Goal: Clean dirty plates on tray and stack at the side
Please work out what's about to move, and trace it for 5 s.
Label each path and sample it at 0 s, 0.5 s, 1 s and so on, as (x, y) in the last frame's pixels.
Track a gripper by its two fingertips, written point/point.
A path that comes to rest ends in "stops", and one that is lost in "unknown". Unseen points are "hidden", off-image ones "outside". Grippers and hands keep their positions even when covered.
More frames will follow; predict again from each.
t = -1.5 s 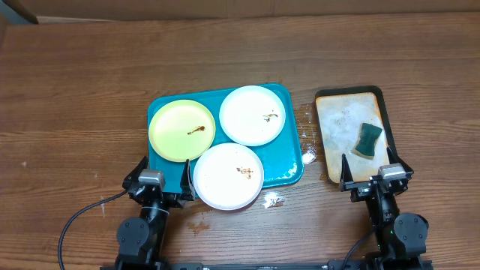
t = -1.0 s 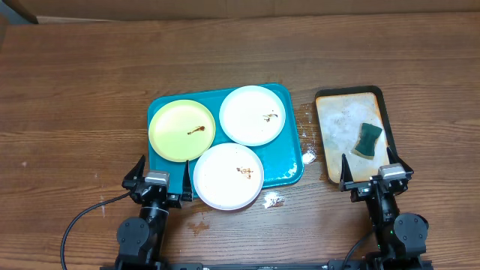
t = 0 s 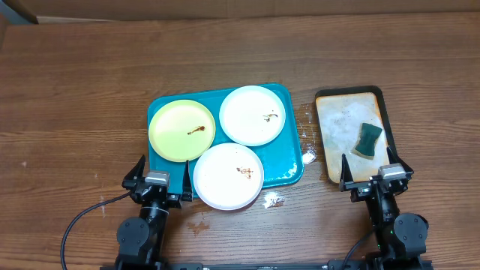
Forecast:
robot's right gripper: (344, 155)/(386, 148) (344, 155)/(386, 148) (344, 155)/(386, 148) (341, 156)/(383, 148) (345, 158)/(385, 152) (335, 133)/(375, 127) (325, 140)/(361, 140) (319, 143)/(354, 149) (335, 131)/(375, 134) (340, 124)/(380, 129) (355, 126)/(392, 137)

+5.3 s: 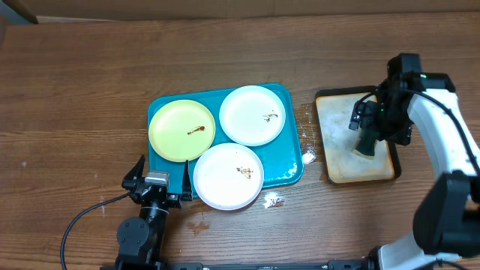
green and yellow sponge: (367, 141) (367, 141) (367, 141) (367, 142) (362, 137) (358, 133) (341, 131) (343, 132) stops
robot's right gripper: (350, 129)/(384, 139) (348, 123)/(377, 133) (357, 128)/(384, 142) (355, 132)/(378, 145) (361, 131)/(367, 134) (361, 130)/(362, 130) (333, 126)/(342, 127) (337, 129)/(357, 132) (331, 134)/(355, 137) (341, 140)/(344, 141) (329, 137)/(358, 143)

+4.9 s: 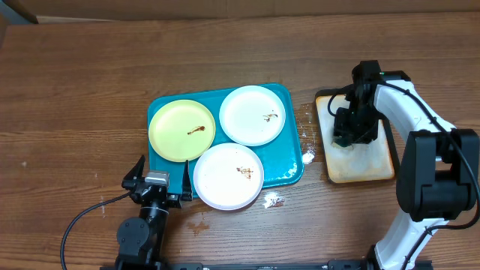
green and yellow sponge: (344, 135) (342, 135) (341, 135) (342, 135) (343, 135) (343, 136) (343, 136) (344, 136) (350, 122) (355, 115) (356, 119)
robot's left gripper: (145, 156)/(185, 161) (145, 157)/(185, 161) (145, 156)/(185, 161) (145, 157)/(185, 161) (145, 156)/(185, 161) (157, 159)/(195, 168) (166, 136)/(205, 146) (200, 130)/(229, 135) (205, 129)/(229, 134) (188, 112)/(206, 112) (212, 104)/(230, 106)
robot's right gripper: (334, 138)/(353, 142) (328, 130)/(355, 135) (342, 131)/(342, 131) (345, 131)/(345, 131) (345, 132)/(345, 132) (345, 133)/(345, 133) (345, 133)/(345, 134) (346, 134)/(346, 134) (356, 104)/(356, 104) (358, 109)/(358, 109) (359, 113)/(359, 113)

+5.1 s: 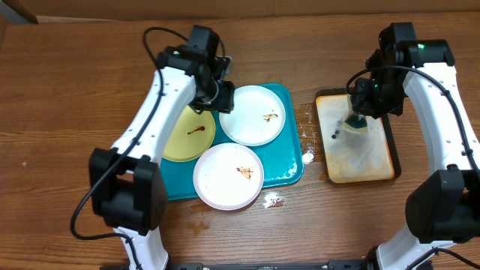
green and yellow sponge: (356, 119) (357, 121) (357, 123) (356, 123) (349, 120) (314, 112) (275, 124) (256, 129) (256, 130) (271, 125) (268, 120)
white plate: (252, 116) (252, 116) (252, 116) (255, 117) (258, 119) (262, 121) (262, 121) (260, 119) (258, 116) (258, 117) (254, 117)
robot's left gripper: (216, 106)/(232, 108) (212, 111)/(230, 112) (217, 106)/(234, 106) (221, 117)/(232, 116) (228, 117)/(228, 117) (232, 118)/(232, 118) (232, 119)/(232, 119) (231, 118)/(231, 118) (227, 118)/(227, 118) (226, 120)/(226, 120) (224, 122)/(224, 122)
robot's right gripper: (359, 113)/(359, 113) (359, 115)/(359, 115) (359, 117)/(359, 117) (359, 117)/(360, 117) (358, 116)/(358, 116) (316, 108)/(316, 108) (275, 124)/(275, 124) (257, 123)/(257, 123) (258, 131)/(258, 131) (279, 125)/(279, 125) (276, 120)/(277, 120)

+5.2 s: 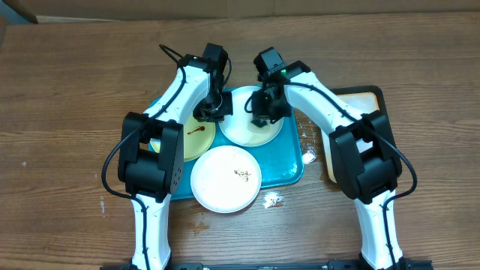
green and yellow sponge: (259, 119) (253, 119) (280, 119) (267, 117) (264, 117) (275, 117) (282, 114) (292, 105) (295, 105) stops
white plate: (251, 116) (255, 119) (261, 122) (257, 122) (257, 122) (257, 122) (255, 121) (252, 113) (239, 92) (223, 101) (214, 94)
robot's left gripper: (220, 121)/(220, 121) (224, 123)/(225, 123) (230, 124)/(230, 124) (224, 124)/(225, 124) (224, 123)/(224, 123) (224, 124)/(224, 124) (219, 124)/(219, 124) (219, 116)/(219, 116) (206, 87)/(206, 87) (198, 88)/(198, 88) (196, 80)/(196, 80)
robot's right gripper: (260, 116)/(260, 116) (256, 117)/(256, 117) (292, 119)/(292, 119) (251, 117)/(251, 117) (261, 118)/(261, 118) (285, 117)/(285, 117) (293, 104)/(293, 104) (299, 96)/(299, 96) stops

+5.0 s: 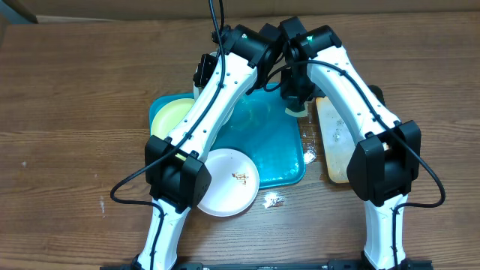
green and yellow sponge: (296, 105) (358, 101) (378, 108) (375, 109) (374, 109) (373, 109) (373, 109) (372, 109) (371, 109) (369, 110) (367, 111)
white plate: (214, 94) (223, 89) (218, 82) (219, 75) (236, 84) (239, 85) (244, 89) (246, 94) (219, 73) (161, 74) (109, 97)
robot's left gripper: (196, 80)/(196, 80) (207, 82)/(207, 82) (202, 72)/(202, 73) (202, 65)/(202, 65) (224, 73)/(224, 73) (224, 72)/(224, 72) (229, 76)/(229, 76) (218, 93)/(218, 93) (196, 68)/(197, 68) (81, 81)/(81, 81) (93, 132)/(93, 132)
robot's right gripper: (302, 98)/(302, 98) (366, 99)/(366, 99) (385, 102)/(385, 102) (382, 103)/(382, 103) (382, 103)/(382, 103) (382, 103)/(382, 103) (380, 103)/(380, 103) (380, 103)/(380, 103) (377, 103)/(377, 103) (374, 104)/(375, 104) (374, 108)/(374, 108)

